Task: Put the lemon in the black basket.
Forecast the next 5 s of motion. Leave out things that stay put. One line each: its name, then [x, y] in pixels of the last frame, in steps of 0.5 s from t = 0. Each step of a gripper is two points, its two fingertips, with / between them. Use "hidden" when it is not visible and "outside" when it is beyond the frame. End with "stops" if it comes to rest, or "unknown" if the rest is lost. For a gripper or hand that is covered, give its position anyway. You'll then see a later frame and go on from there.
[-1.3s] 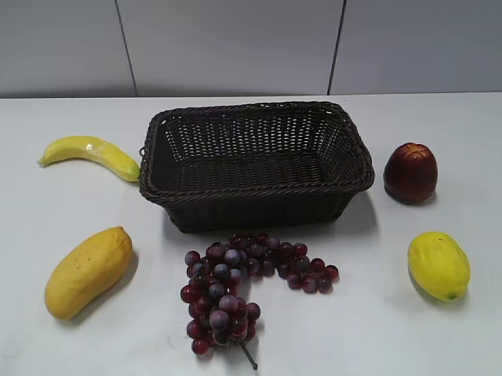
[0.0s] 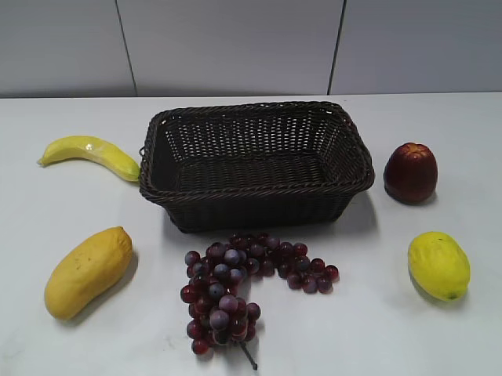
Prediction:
yellow lemon: [438, 266] [438, 266] [438, 266] [437, 266] [430, 216] [378, 95] [300, 67] [231, 137] [201, 168] stops
black robot gripper: outside outside [441, 247]/[453, 233] [419, 266]/[443, 249] [403, 219]/[433, 203] [350, 94]/[381, 81] [293, 42]/[317, 31] [262, 73]/[273, 60] [344, 61]/[346, 46] [453, 32]/[450, 16] outside

